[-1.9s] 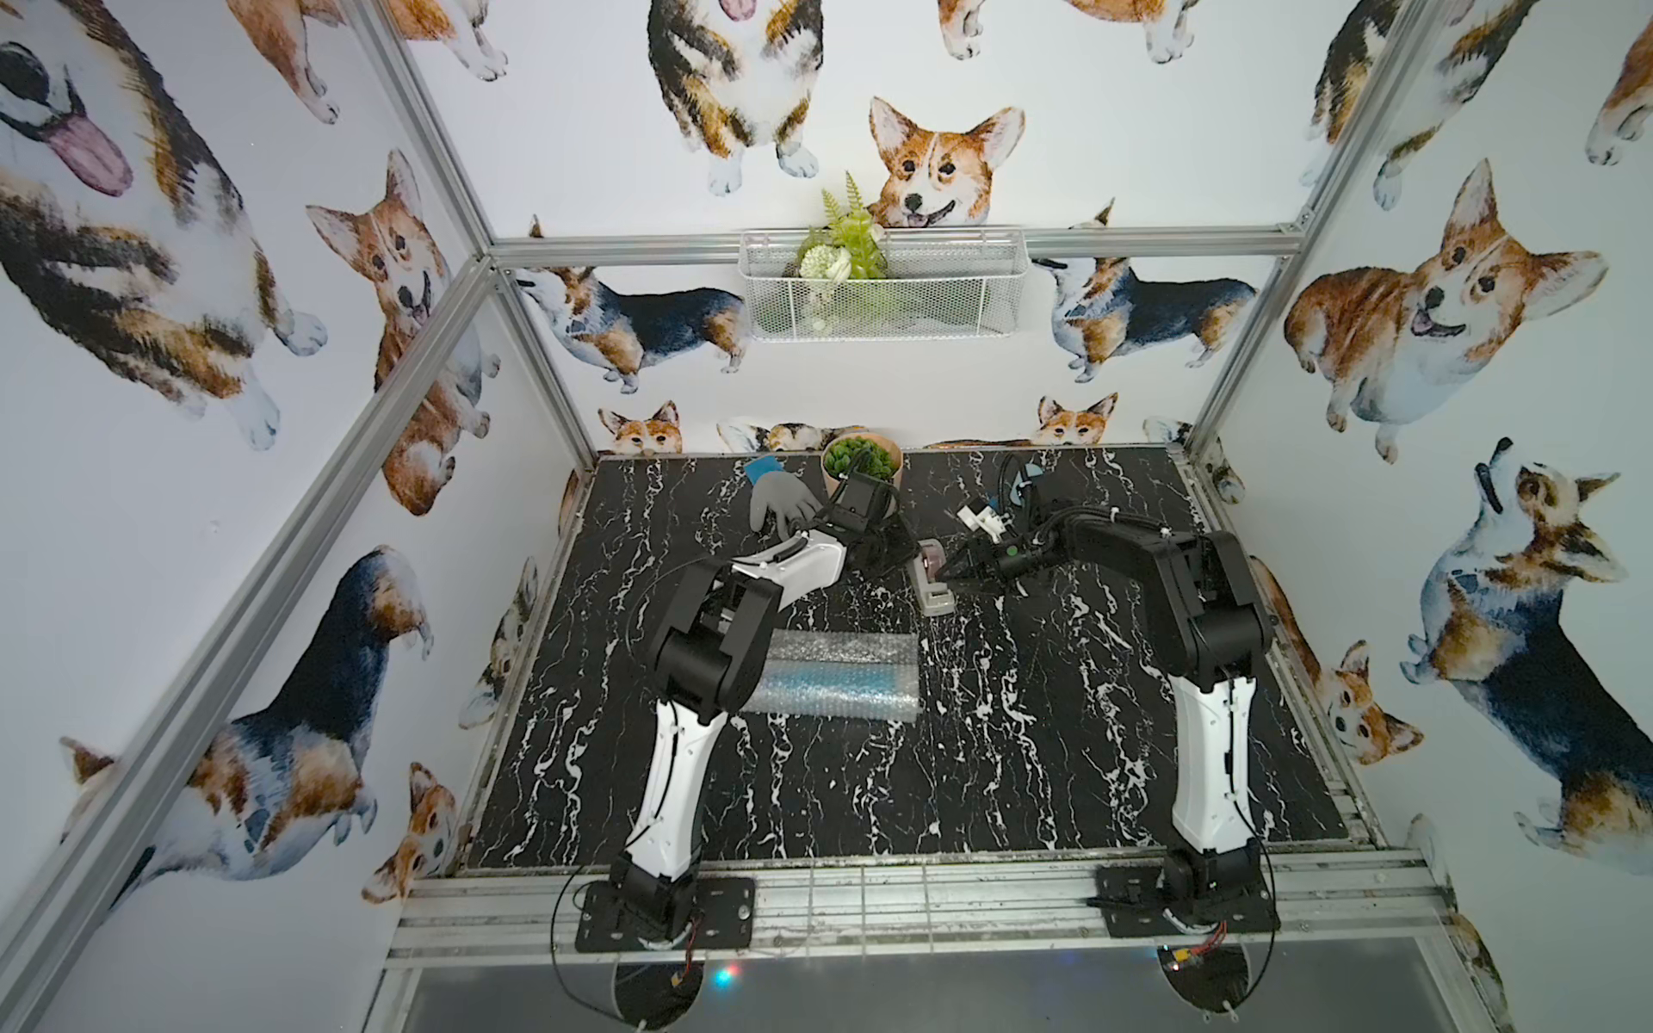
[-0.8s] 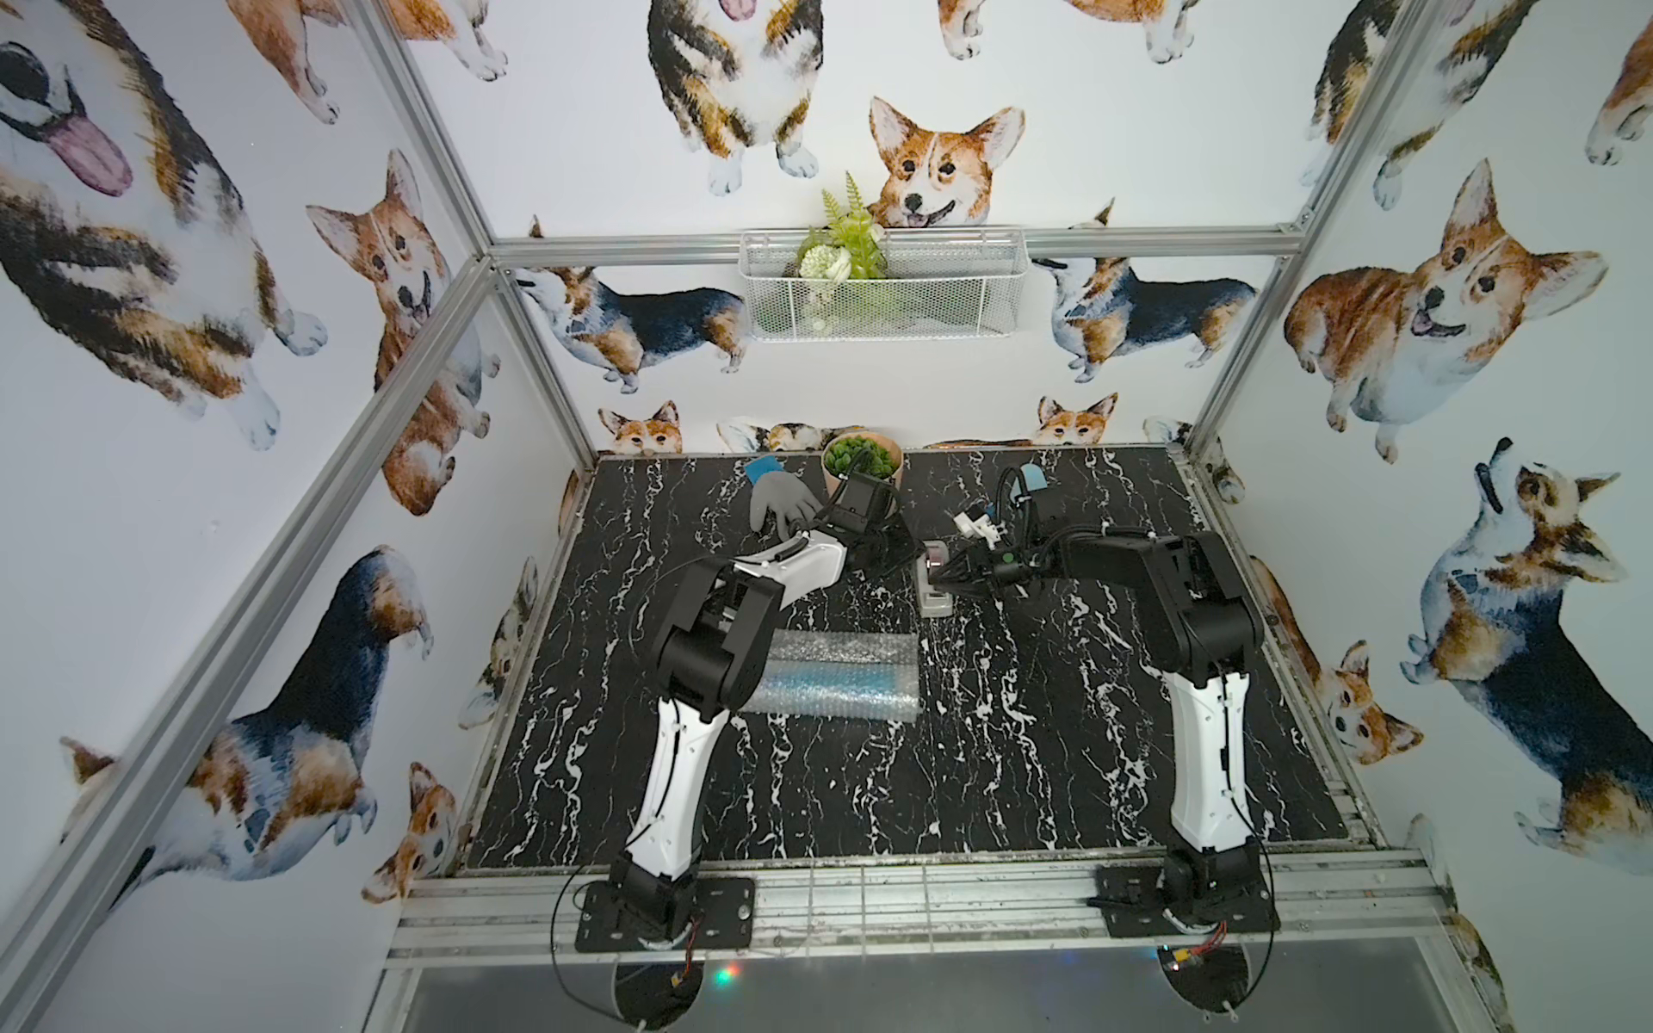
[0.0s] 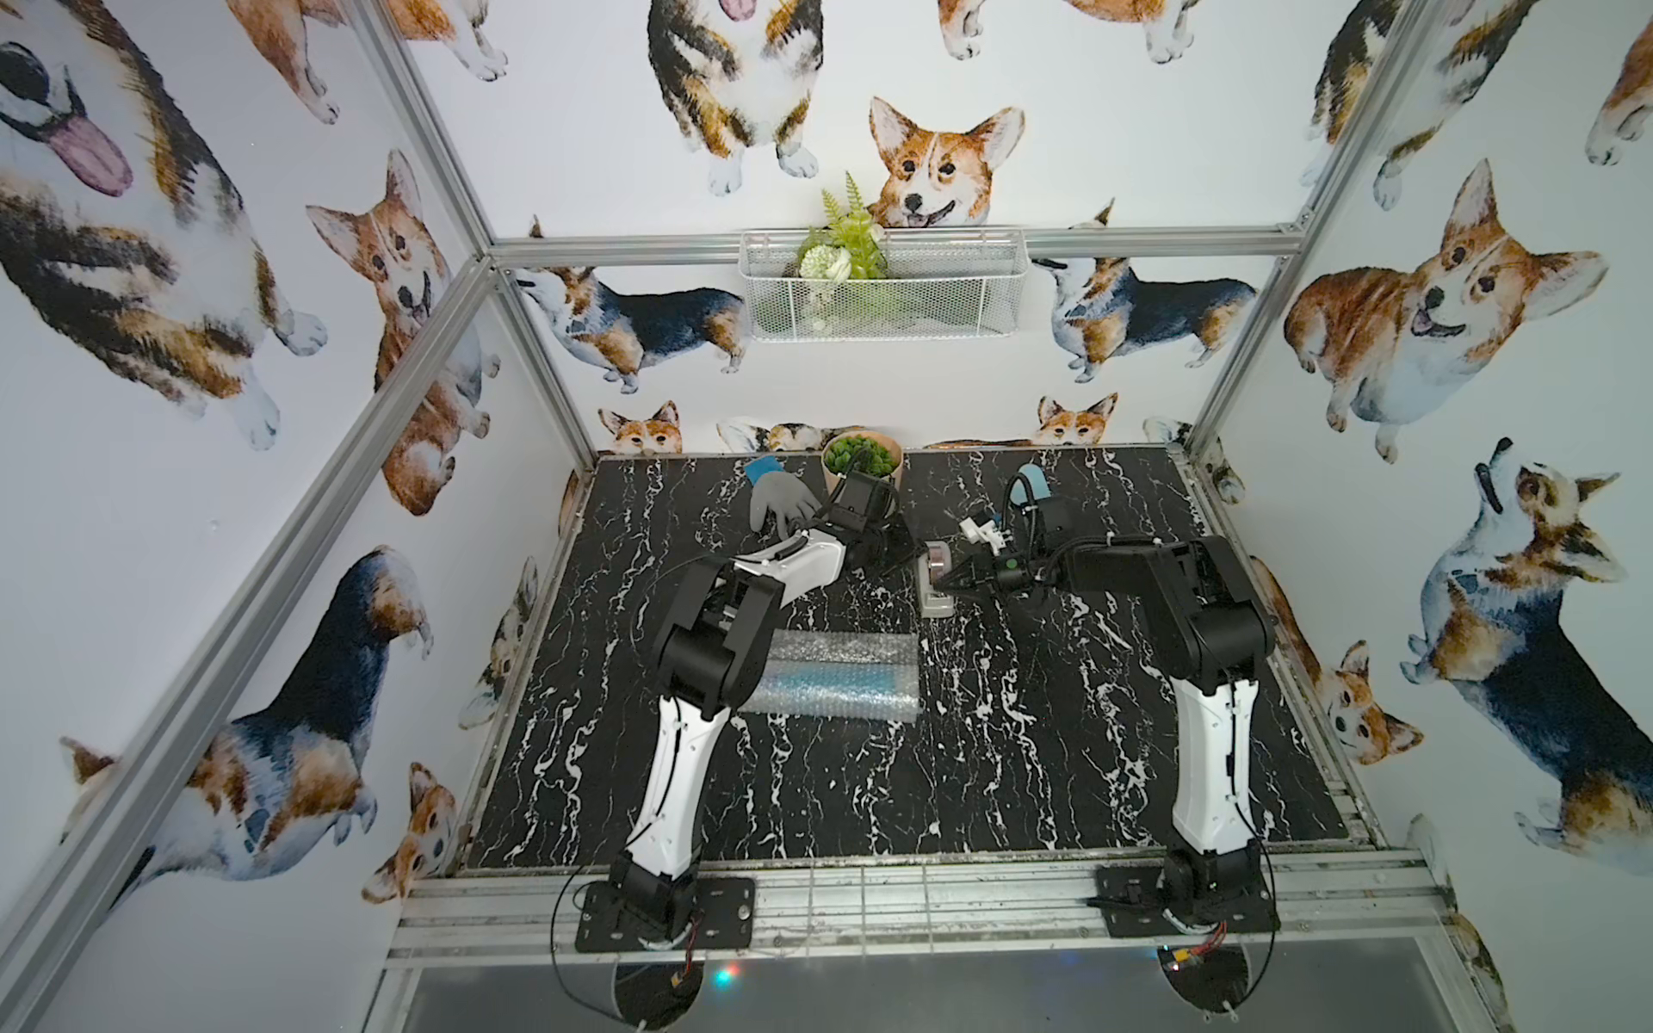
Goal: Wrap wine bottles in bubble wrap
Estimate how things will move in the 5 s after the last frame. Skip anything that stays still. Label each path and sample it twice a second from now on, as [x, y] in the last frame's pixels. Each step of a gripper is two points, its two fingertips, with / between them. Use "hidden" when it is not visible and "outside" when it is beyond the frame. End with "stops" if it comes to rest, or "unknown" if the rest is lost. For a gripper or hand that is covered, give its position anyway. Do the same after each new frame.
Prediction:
robot's left gripper: [916, 557]/[926, 551] [918, 557]/[928, 550] [918, 557]/[929, 550] [919, 557]/[929, 550] [919, 557]/[929, 551] [917, 557]/[930, 549] [892, 536]/[924, 524] [847, 558]/[877, 577] [829, 597]/[848, 624] [829, 618]/[850, 641] [829, 626]/[847, 647]
robot's right gripper: [934, 587]/[935, 588] [936, 594]/[936, 596] [942, 615]/[943, 616] [944, 626]/[945, 627] [951, 636]/[952, 637] [968, 617]/[969, 618] [964, 607]/[966, 607] [950, 606]/[951, 606] [954, 624]/[955, 623] [947, 632]/[948, 630] [944, 639]/[945, 638]

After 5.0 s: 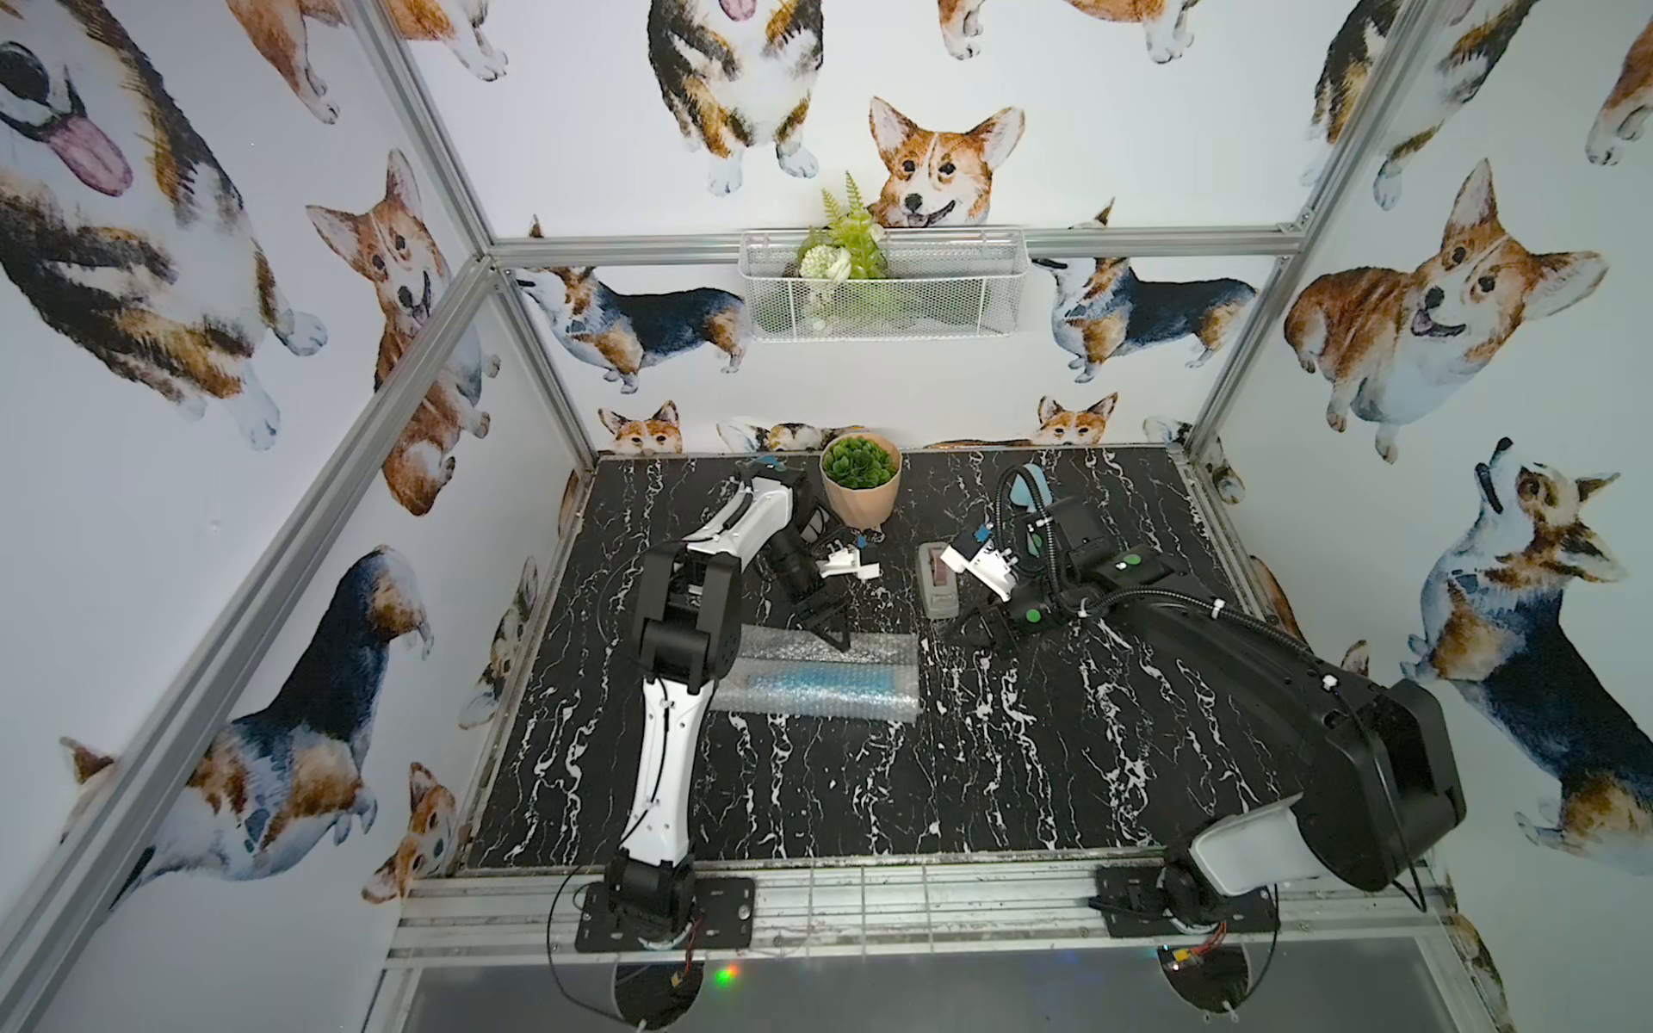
robot's left gripper: [829, 626]/[846, 647] [840, 592]/[857, 624] [883, 604]/[891, 640] [894, 608]/[900, 633] [884, 617]/[890, 641] [889, 617]/[891, 625] [889, 623]/[889, 624] [850, 614]/[850, 614] [804, 609]/[804, 609] stops
robot's right gripper: [944, 639]/[945, 638] [928, 646]/[928, 645] [908, 647]/[908, 645] [899, 645]/[900, 644] [894, 642]/[895, 641] [895, 643]/[895, 642] [894, 647]/[899, 637] [907, 634]/[922, 610] [849, 622]/[870, 599] [827, 638]/[849, 626] [824, 656]/[841, 649]

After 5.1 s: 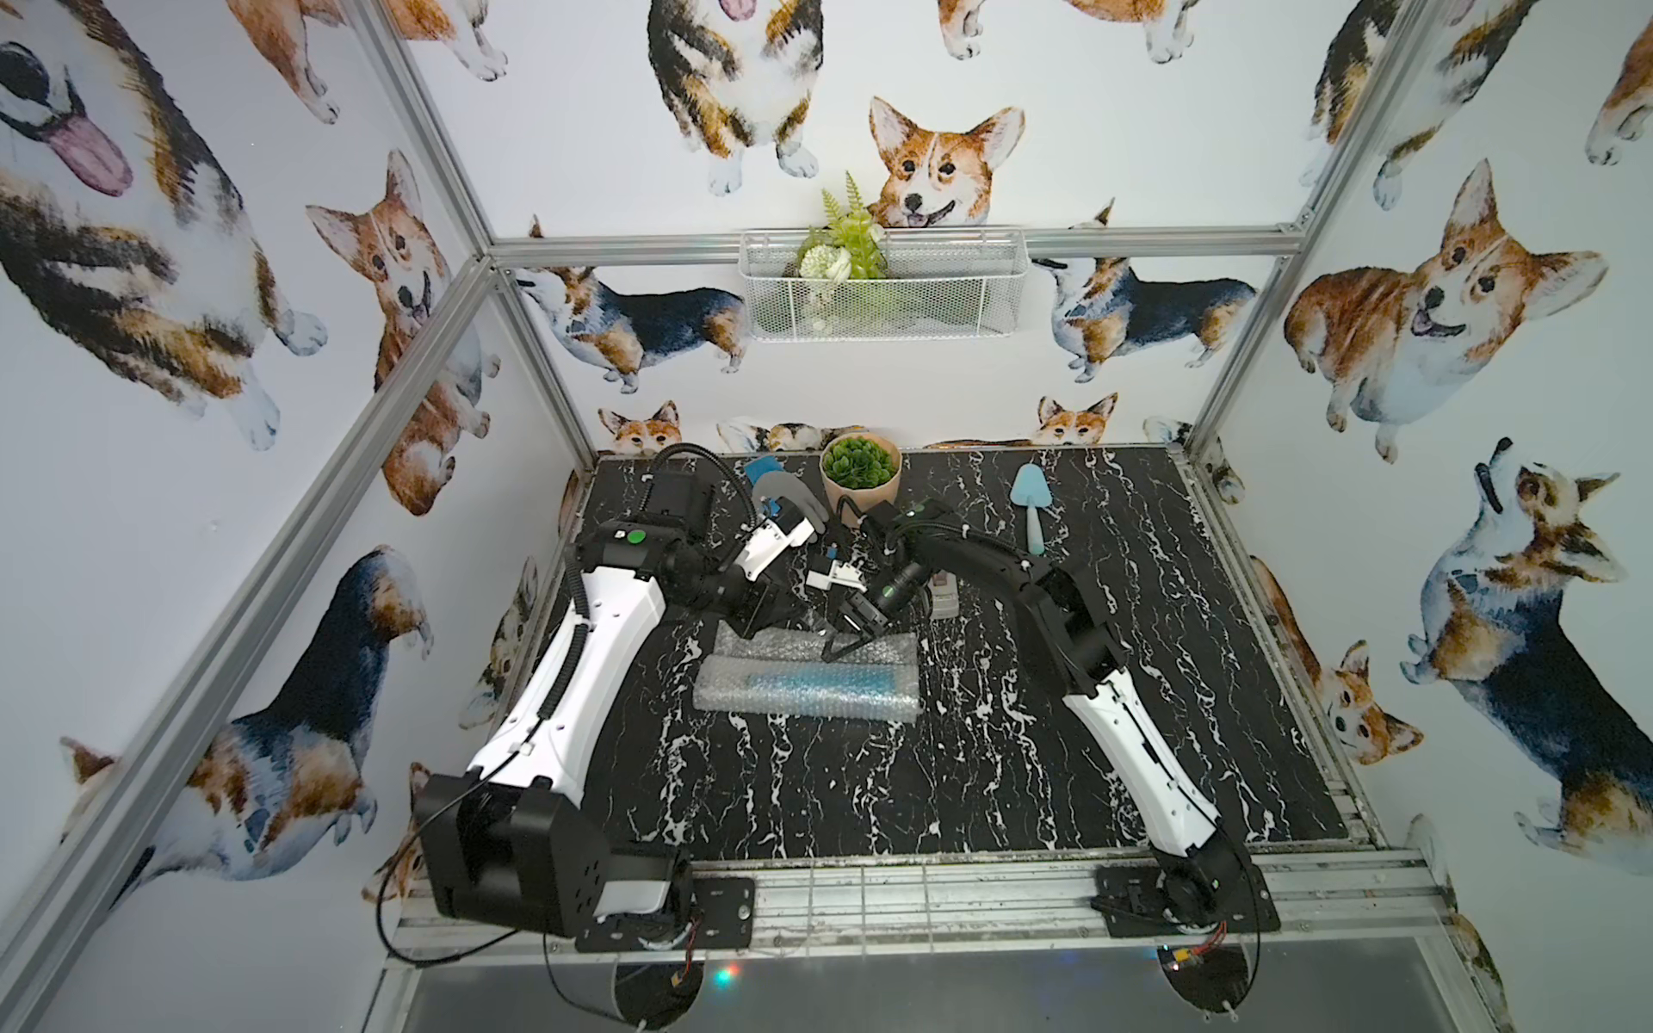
robot's left gripper: [805, 609]/[805, 609] [804, 609]/[804, 609] [794, 597]/[794, 597] [788, 594]/[788, 594] [756, 587]/[757, 587] [750, 593]/[750, 593] [759, 610]/[760, 610] [778, 638]/[779, 638] [784, 660]/[784, 660] [789, 661]/[789, 661] [786, 680]/[786, 680]
robot's right gripper: [824, 658]/[840, 652] [828, 669]/[843, 655] [834, 691]/[850, 661] [835, 707]/[850, 662] stops

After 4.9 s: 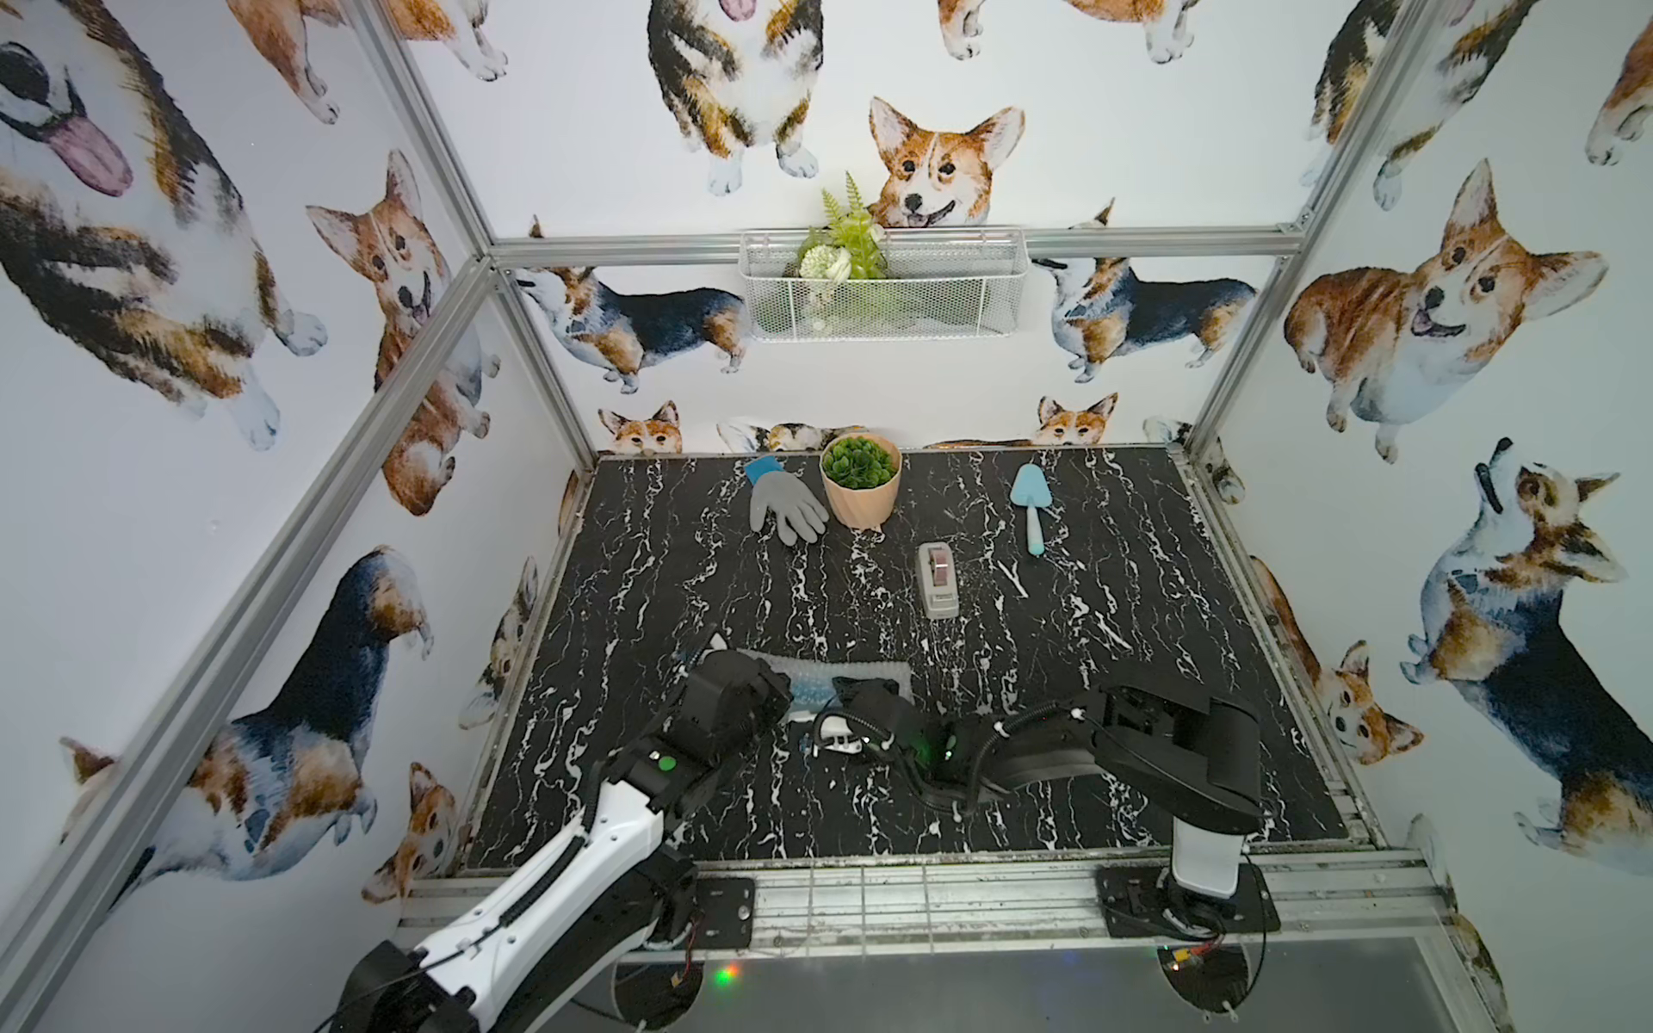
robot's left gripper: [786, 678]/[786, 678] [784, 687]/[784, 686] [782, 702]/[783, 702] [783, 704]/[783, 704] [783, 705]/[783, 705] [780, 682]/[780, 682] [758, 654]/[758, 654] [768, 642]/[768, 642] [770, 638]/[770, 637] [767, 635]/[768, 635] [766, 648]/[766, 648]
robot's right gripper: [838, 708]/[839, 679] [838, 712]/[838, 682] [840, 724]/[840, 681] [842, 730]/[842, 675] [832, 711]/[845, 648] [849, 595]/[883, 554] [820, 627]/[842, 606] [816, 663]/[834, 644] [822, 676]/[837, 651] [828, 718]/[838, 676] [824, 737]/[834, 678]

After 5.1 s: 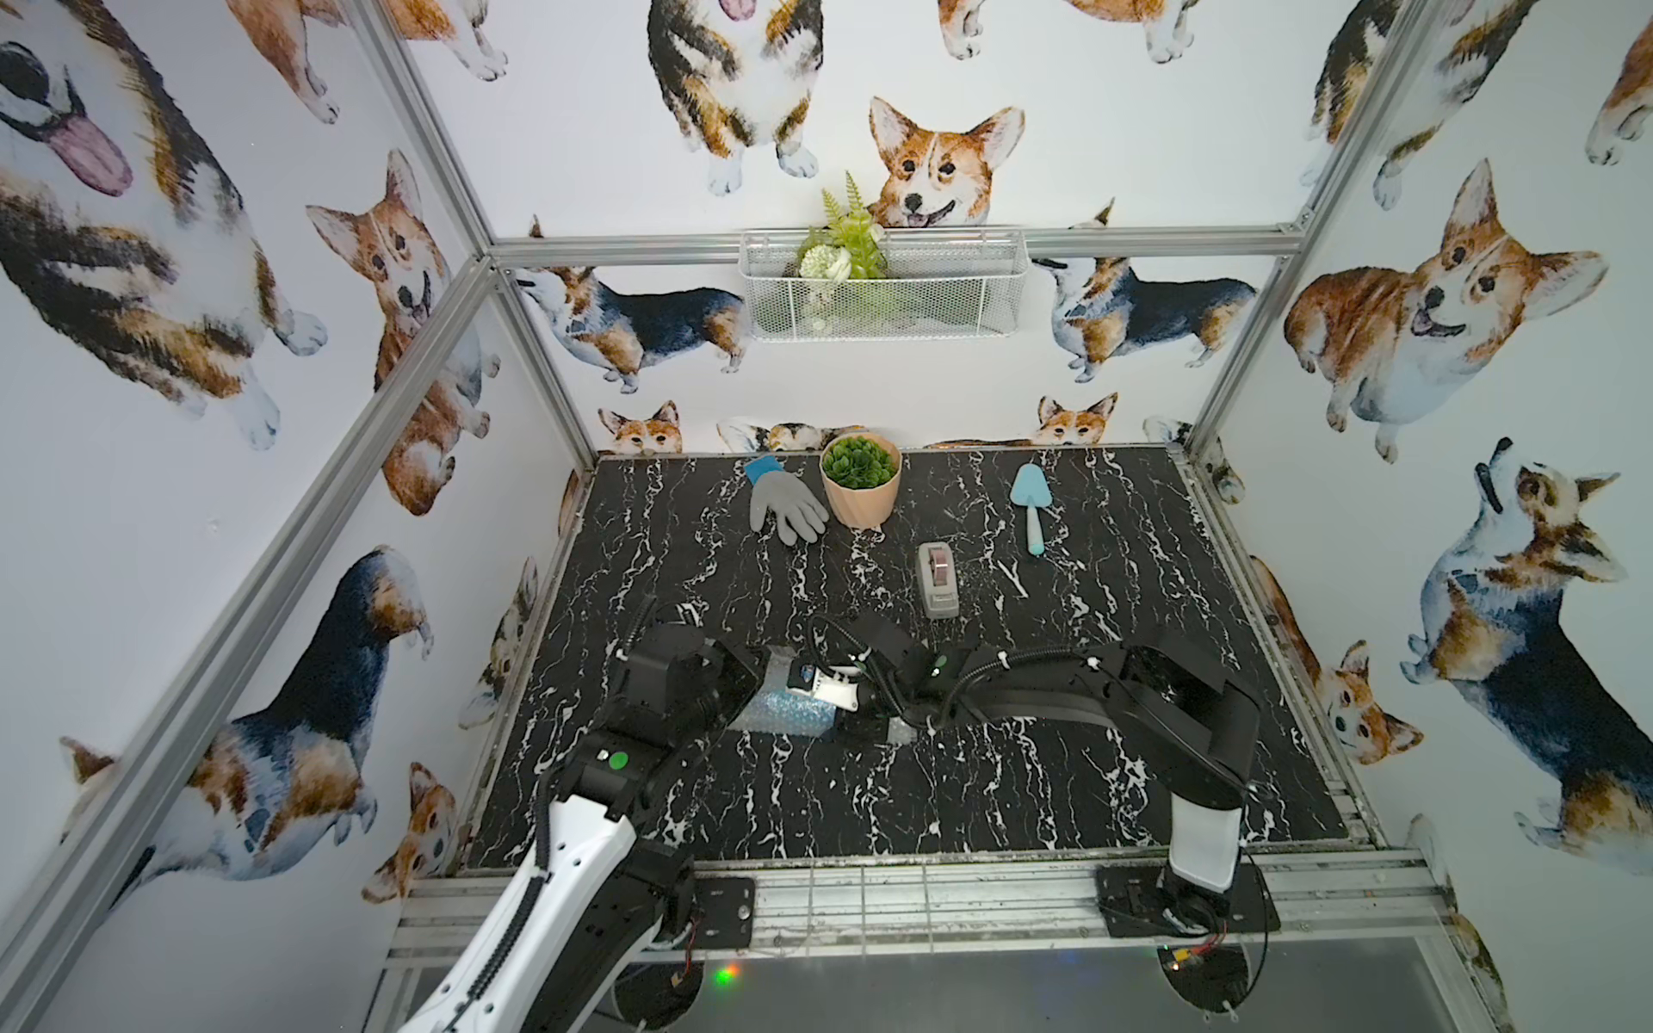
robot's left gripper: [766, 649]/[766, 649] [769, 650]/[769, 650] [782, 662]/[782, 662] [797, 684]/[797, 684] [777, 697]/[777, 697] [775, 706]/[775, 706] [780, 703]/[781, 703] stops

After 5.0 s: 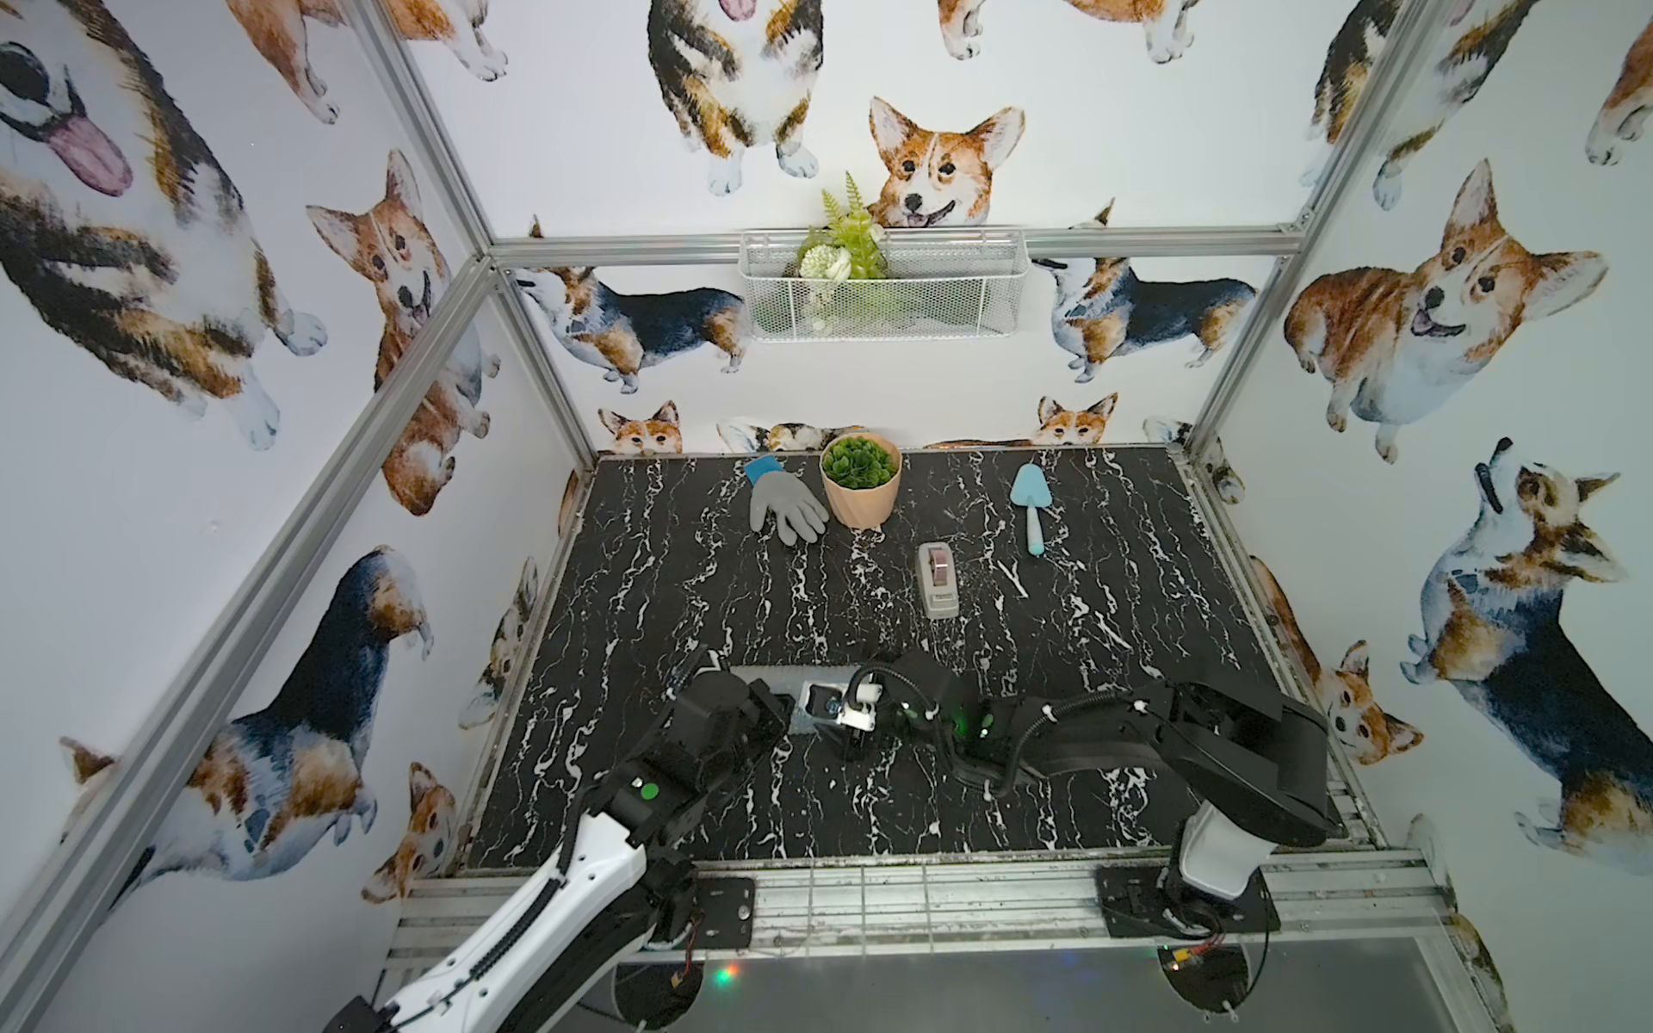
robot's left gripper: [791, 699]/[791, 699] [791, 699]/[791, 699] [791, 699]/[792, 699] [791, 700]/[792, 699] [793, 700]/[793, 700] [792, 707]/[793, 707] [794, 725]/[794, 725] stops
robot's right gripper: [817, 724]/[833, 651] [828, 662]/[852, 607] [810, 655]/[830, 619] [805, 663]/[807, 657] [800, 676]/[800, 674] [803, 694]/[804, 692] stops

